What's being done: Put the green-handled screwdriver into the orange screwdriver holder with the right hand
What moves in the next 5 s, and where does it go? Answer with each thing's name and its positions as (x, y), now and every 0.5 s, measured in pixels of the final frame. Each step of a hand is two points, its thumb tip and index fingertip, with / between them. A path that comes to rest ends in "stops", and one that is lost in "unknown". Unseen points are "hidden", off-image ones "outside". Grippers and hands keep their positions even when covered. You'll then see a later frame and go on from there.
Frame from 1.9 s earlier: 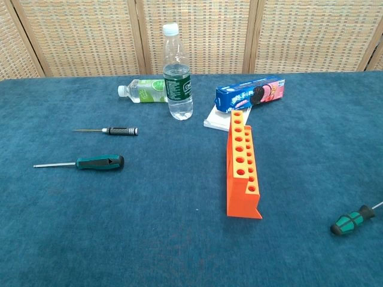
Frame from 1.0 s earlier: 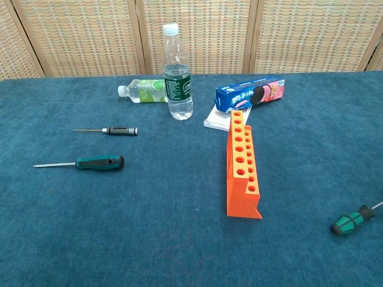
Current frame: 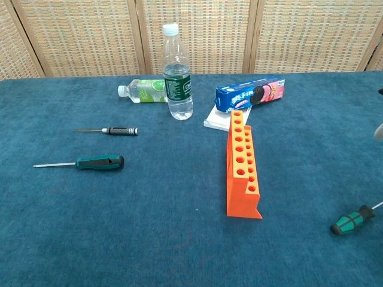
green and black screwdriver: (358, 218) (358, 218) (358, 218) (358, 218) (358, 218) (359, 219) (358, 222) (349, 204) (339, 159) (332, 109) (321, 68)
right robot hand: (382, 173)/(378, 136) (366, 212)/(349, 175) (352, 233)/(333, 199) (355, 231)/(337, 201) (354, 236)/(336, 207) (353, 237)/(340, 212) (351, 239)/(343, 215) (343, 221)/(336, 197) (335, 172)/(332, 148) (326, 109)/(331, 85) (318, 56)/(328, 38)

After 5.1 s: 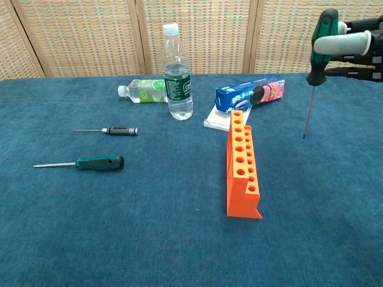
green and black screwdriver: (319, 60) (306, 43) (282, 50) (255, 52) (249, 51) (253, 53) (253, 61) (251, 71) (251, 83) (250, 104) (250, 120)
right robot hand: (317, 46)/(328, 29) (307, 16)/(317, 11) (281, 26)/(291, 23) (251, 31)/(262, 28) (245, 30)/(256, 27) (249, 33)/(259, 31) (249, 41)/(259, 39) (247, 52)/(258, 50) (248, 63)/(258, 61) (250, 87)/(260, 82) (253, 106)/(263, 98)

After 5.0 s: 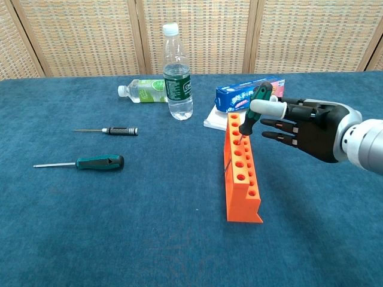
green and black screwdriver: (250, 120) (250, 120) (247, 132) (251, 130) (251, 130) (251, 133) (249, 135) (247, 134) (245, 133) (244, 133) (239, 132)
right robot hand: (253, 106)/(263, 98) (251, 106)/(262, 98) (251, 110)/(250, 103) (255, 103)/(251, 96) (259, 102)/(253, 95) (256, 103)/(250, 96) (251, 106)/(245, 97) (247, 105)/(242, 96) (244, 100)/(238, 90) (244, 100)/(238, 90) (263, 81)/(256, 70)

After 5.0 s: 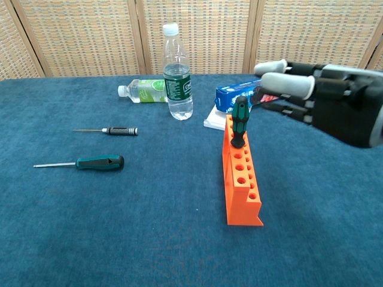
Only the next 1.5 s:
right robot hand: (263, 81)/(256, 70) (335, 94)/(328, 70) outside outside

